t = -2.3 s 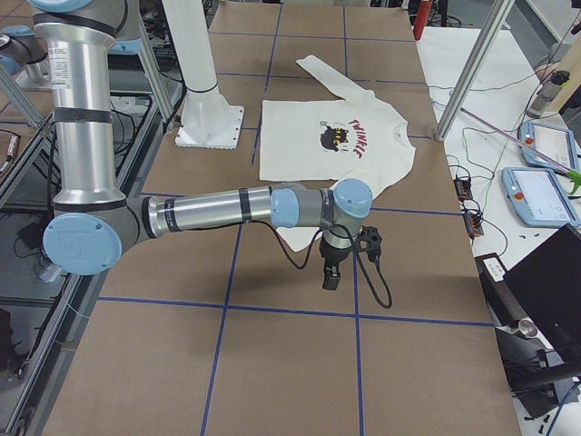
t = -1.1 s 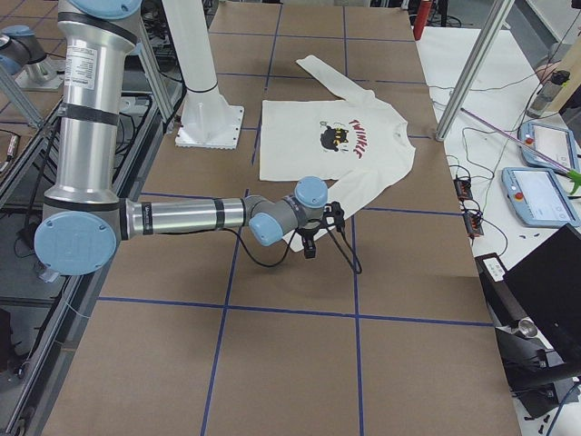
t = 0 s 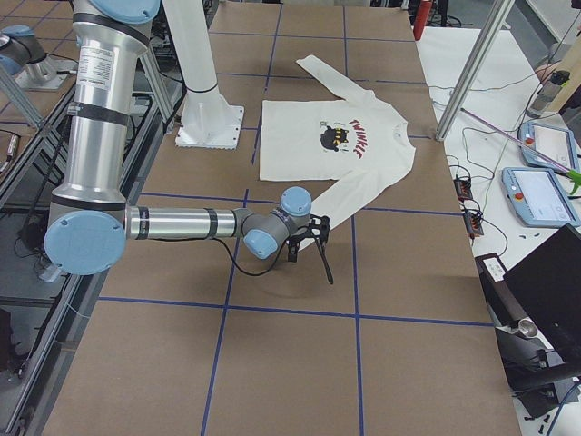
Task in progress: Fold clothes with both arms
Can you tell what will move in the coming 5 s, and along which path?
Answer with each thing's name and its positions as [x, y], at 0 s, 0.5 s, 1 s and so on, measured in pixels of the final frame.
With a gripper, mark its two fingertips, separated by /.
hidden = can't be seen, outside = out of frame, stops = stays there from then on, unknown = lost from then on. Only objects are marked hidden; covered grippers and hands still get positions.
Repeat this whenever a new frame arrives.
cream long-sleeve shirt: [336, 147] [336, 147] [336, 147] [336, 147] [337, 146] [337, 142] [338, 136] stops
robot's left gripper: outside outside outside outside outside outside outside outside [331, 6]/[328, 11] [319, 39]/[319, 44] [313, 52]/[313, 58]
robot's right gripper: [296, 234]/[293, 257] [295, 237]/[291, 258] [297, 236]/[295, 250] [298, 236]/[298, 238] [306, 210]/[306, 211] [337, 139]/[337, 140] [355, 91]/[354, 92] [343, 77]/[342, 81] [340, 69]/[336, 83] [342, 96]/[335, 115] [343, 104]/[335, 125]

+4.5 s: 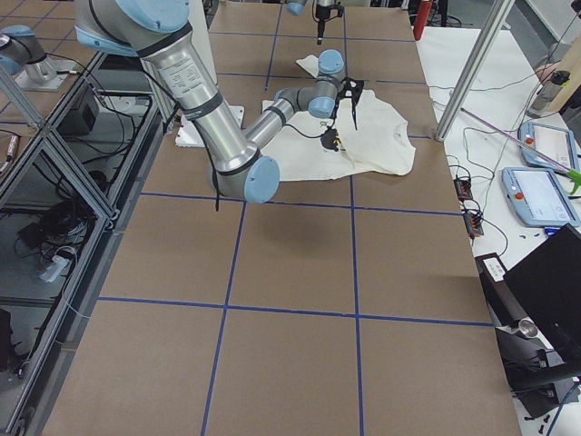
robot's left gripper: [319, 41]/[318, 46] [313, 52]/[313, 58] [314, 52]/[314, 58] [313, 54]/[312, 60] [312, 57]/[311, 60] [309, 59]/[309, 59] [315, 63]/[315, 63] [350, 90]/[351, 90] [353, 131]/[353, 132] [347, 138]/[349, 139] [331, 100]/[335, 101]
robot's right gripper: [342, 97]/[335, 116] [343, 104]/[335, 125] [342, 105]/[334, 127] [341, 105]/[333, 126] [340, 104]/[332, 126] [339, 104]/[331, 126] [343, 112]/[335, 135] [344, 130]/[337, 155] [346, 138]/[339, 163] [346, 140]/[338, 165] [325, 132]/[316, 153]

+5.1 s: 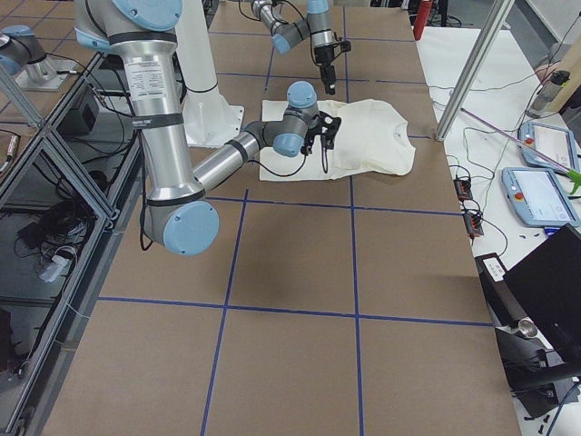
robot's left gripper: [328, 95]/[332, 96] [322, 83]/[325, 84] [323, 83]/[326, 85] [322, 84]/[326, 85] [322, 84]/[326, 85] [296, 86]/[301, 91] [263, 91]/[268, 98] [260, 95]/[264, 102] [259, 97]/[263, 104] [260, 100]/[264, 105] [262, 102]/[263, 104]
robot's right gripper: [319, 132]/[310, 153] [285, 155]/[275, 172] [271, 170]/[261, 184] [267, 175]/[262, 184] [261, 178]/[261, 178] [265, 173]/[264, 173] stops

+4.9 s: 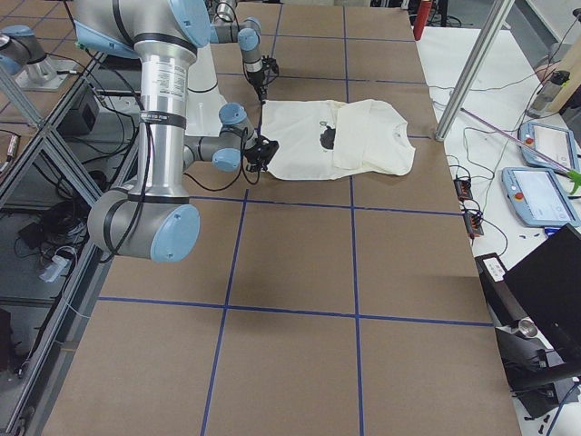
cream long-sleeve shirt: [335, 139] [334, 138] [322, 136] [321, 137] [332, 139] [344, 141] [349, 141] stops
robot's left gripper: [262, 101]/[264, 105] [263, 100]/[263, 100] [258, 85]/[258, 85] [264, 75]/[264, 75] [311, 76]/[311, 76] [351, 82]/[351, 82] [364, 92]/[364, 92] [367, 96]/[367, 96] [366, 94]/[370, 95] [365, 88]/[368, 89] [364, 87]/[367, 88]
robot's right gripper: [266, 169]/[266, 170] [265, 166]/[265, 167] [247, 154]/[247, 154] [247, 143]/[247, 144] [296, 151]/[296, 151] [352, 165]/[352, 165] [371, 171]/[371, 171] [372, 173]/[372, 173] [368, 162]/[366, 167] [326, 154]/[321, 166] [314, 161]/[305, 172]

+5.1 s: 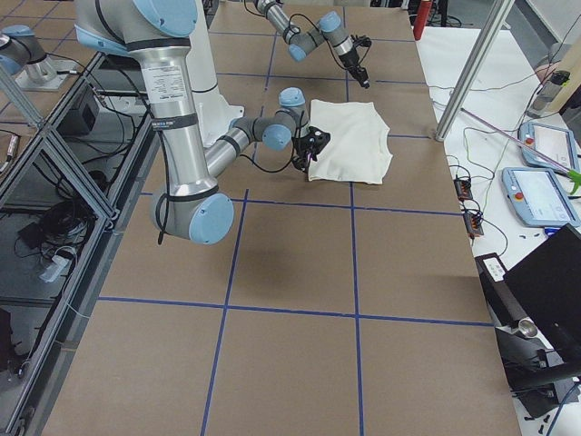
cream long-sleeve shirt: [350, 143] [350, 143] [350, 143] [347, 144] [341, 146] [311, 152] [300, 155] [296, 156] [291, 158] stops
robot's left gripper: [364, 87]/[367, 88] [364, 87]/[367, 89] [364, 87]/[367, 89] [364, 87]/[367, 89] [364, 87]/[367, 89] [364, 87]/[368, 88] [355, 86]/[358, 86] [317, 94]/[322, 95] [301, 104]/[308, 107] [302, 108]/[308, 112] [303, 110]/[309, 113]
robot's right gripper: [315, 162]/[306, 173] [323, 170]/[314, 181] [320, 170]/[313, 179] [314, 171]/[314, 171] [302, 162]/[301, 162] [264, 139]/[264, 140] [233, 131]/[228, 139] [265, 127]/[253, 145] [288, 126]/[275, 144] [290, 131]/[276, 148] [290, 132]/[276, 149]

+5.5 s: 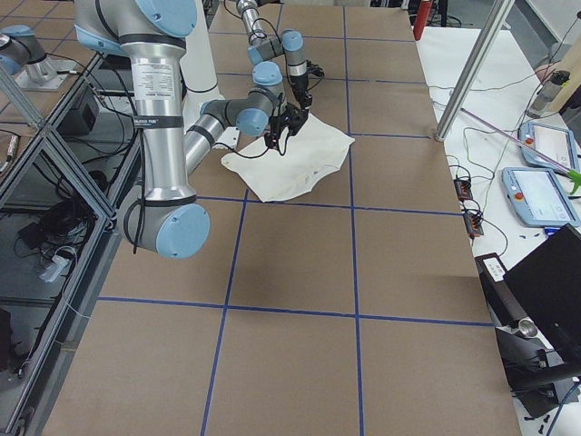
cream long-sleeve shirt: [291, 158] [295, 148] [306, 140] [323, 134] [339, 127] stops
robot's left gripper: [303, 112]/[307, 114] [312, 105]/[312, 105] [346, 85]/[347, 85] [383, 90]/[384, 90] [373, 80]/[377, 81] [363, 74]/[367, 75] stops
robot's right gripper: [290, 132]/[277, 149] [291, 132]/[278, 149] [291, 132]/[278, 150] [294, 127]/[282, 145] [294, 117]/[283, 133] [293, 121]/[282, 135] [291, 129]/[283, 139] [288, 133]/[287, 134] [289, 132]/[289, 133] [287, 136]/[287, 136] [290, 134]/[285, 141]

